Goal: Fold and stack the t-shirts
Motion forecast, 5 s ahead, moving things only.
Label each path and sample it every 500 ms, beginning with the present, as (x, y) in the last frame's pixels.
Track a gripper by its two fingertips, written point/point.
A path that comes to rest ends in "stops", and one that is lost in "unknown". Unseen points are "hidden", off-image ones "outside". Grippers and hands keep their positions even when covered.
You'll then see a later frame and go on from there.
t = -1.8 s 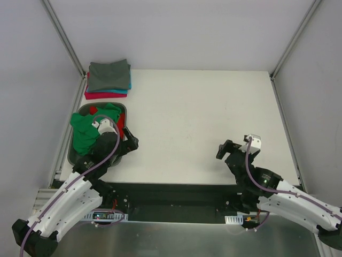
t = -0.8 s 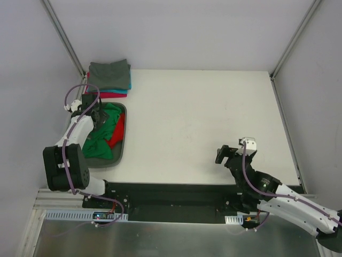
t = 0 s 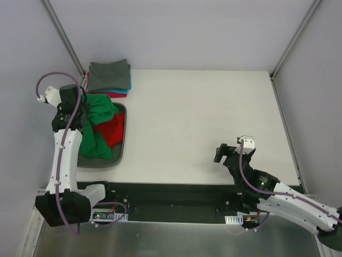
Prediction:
green t-shirt: (95, 124) (99, 94) (151, 89) (187, 120) (183, 132) (183, 132) (183, 132) (187, 133) (193, 130) (192, 124) (192, 136)
robot's left gripper: (82, 108)/(82, 107) (74, 60)/(74, 59) (154, 58)/(155, 58) (164, 94)/(179, 94) (146, 137)/(162, 136) (156, 153)/(170, 150) (175, 153)/(181, 152) (164, 148)/(164, 148) (129, 118)/(129, 118) (82, 104)/(82, 104) (90, 99)/(91, 99)
robot's right gripper: (218, 148)/(236, 150) (217, 148)/(235, 150) (217, 147)/(234, 150) (225, 150)/(242, 156) (215, 155)/(234, 156) (198, 143)/(214, 143) (195, 142)/(202, 142) (205, 138)/(205, 138) (239, 128)/(239, 128) (283, 115)/(283, 115) (274, 109)/(274, 109)

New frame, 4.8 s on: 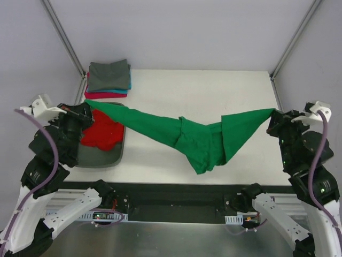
green t-shirt: (191, 135) (193, 138) (200, 154) (202, 158) (202, 158) (206, 158) (207, 157) (194, 126) (180, 108) (182, 127) (181, 140)
robot's left gripper: (87, 100)/(88, 100) (87, 106)/(87, 105) (132, 141)/(133, 141) (134, 146)/(134, 146) (135, 149)/(135, 149) (134, 149)/(135, 149) (132, 147)/(132, 147) (121, 108)/(122, 107) (80, 76)/(80, 76) (80, 55)/(81, 55) (143, 78)/(159, 78)
robot's right gripper: (275, 109)/(275, 109) (280, 112)/(280, 112) (237, 126)/(250, 127) (194, 153)/(210, 149) (187, 150)/(198, 149) (204, 152)/(206, 152) (214, 144)/(214, 144) (252, 115)/(252, 115) (282, 98)/(282, 98) (289, 80)/(289, 80) (232, 100)/(234, 100)

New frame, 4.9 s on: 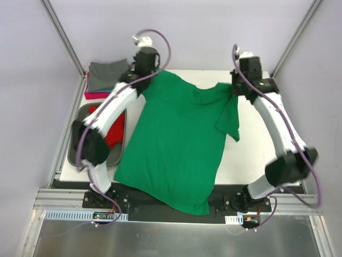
green t-shirt: (180, 140) (187, 141) (188, 141) (188, 141) (188, 140) (189, 139) (189, 139) (190, 138) (195, 139) stops
robot's left gripper: (145, 67)/(149, 67) (146, 92)/(164, 92) (151, 141)/(168, 139) (150, 148)/(166, 144) (145, 147)/(161, 142) (141, 147)/(158, 142) (141, 146)/(157, 142) (142, 141)/(159, 137) (152, 117)/(168, 112) (147, 128)/(164, 125) (148, 128)/(164, 123)
robot's right gripper: (236, 89)/(237, 89) (222, 109)/(237, 109) (220, 126)/(233, 126) (220, 130)/(227, 129) (228, 130)/(229, 130) (260, 128)/(261, 128) (245, 121)/(261, 128) (216, 121)/(229, 128) (227, 146)/(238, 156) (218, 111)/(234, 115) (208, 104)/(222, 106)

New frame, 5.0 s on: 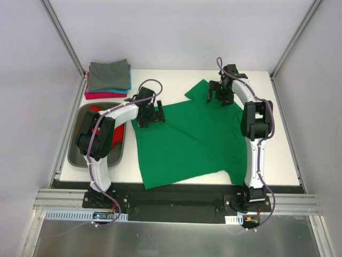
green t-shirt: (196, 137) (200, 128) stops
robot's left gripper: (149, 125)/(164, 120) (153, 107)/(167, 101) (147, 110)/(163, 106) (131, 161)/(149, 157) (131, 161)/(139, 157) (134, 159)/(138, 156) (140, 156)/(141, 155) (137, 156)/(138, 156) stops
robot's right gripper: (208, 103)/(222, 105) (225, 94)/(236, 103) (218, 101)/(234, 104) (225, 147)/(240, 152) (223, 149)/(237, 155) (223, 149)/(237, 155) (225, 151)/(240, 157) (230, 158)/(245, 168) (231, 167)/(243, 179) (237, 169)/(239, 171) (241, 164)/(241, 164)

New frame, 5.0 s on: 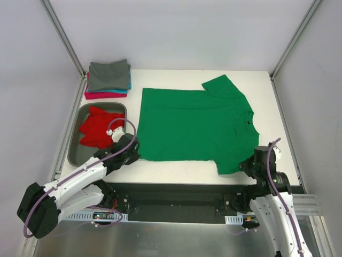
green t-shirt: (201, 126) (201, 132) (201, 132) (200, 123) (200, 119) (200, 118) (200, 118) (200, 118) (199, 116) stops
robot's left gripper: (137, 155)/(138, 155) (135, 159)/(135, 158) (135, 151)/(136, 151) (136, 134)/(136, 134) (138, 125)/(138, 125) (140, 122)/(140, 122) (135, 122)/(151, 114) (147, 132)/(163, 126) (147, 134)/(163, 128) (146, 134)/(162, 129) (147, 130)/(163, 126)
robot's right gripper: (241, 164)/(241, 164) (245, 170)/(245, 170) (244, 165)/(244, 165) (246, 142)/(246, 142) (244, 128)/(244, 128) (240, 122)/(240, 122) (231, 115)/(246, 124) (221, 127)/(235, 135) (219, 115)/(231, 124) (216, 87)/(227, 96) (221, 109)/(235, 116)

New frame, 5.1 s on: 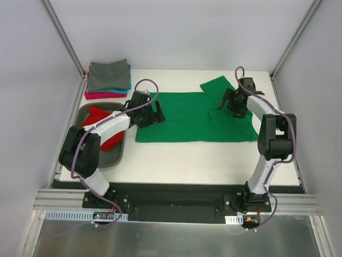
green t-shirt: (198, 114) (199, 113) (200, 112) (201, 128) (201, 146) (201, 148) stops
robot's left gripper: (150, 125)/(165, 120) (149, 129)/(165, 124) (149, 131)/(164, 126) (144, 145)/(159, 140) (140, 156)/(155, 150) (140, 162)/(155, 156) (138, 155)/(154, 150) (135, 118)/(153, 114) (137, 120)/(147, 118) (139, 122)/(143, 121) (142, 123)/(142, 122)
robot's right gripper: (219, 109)/(233, 115) (222, 91)/(236, 97) (221, 118)/(235, 125) (222, 140)/(235, 150) (227, 156)/(237, 168) (228, 155)/(239, 168) (232, 151)/(246, 162) (230, 113)/(246, 119) (227, 96)/(243, 100) (226, 98)/(241, 102) (225, 99)/(240, 102)

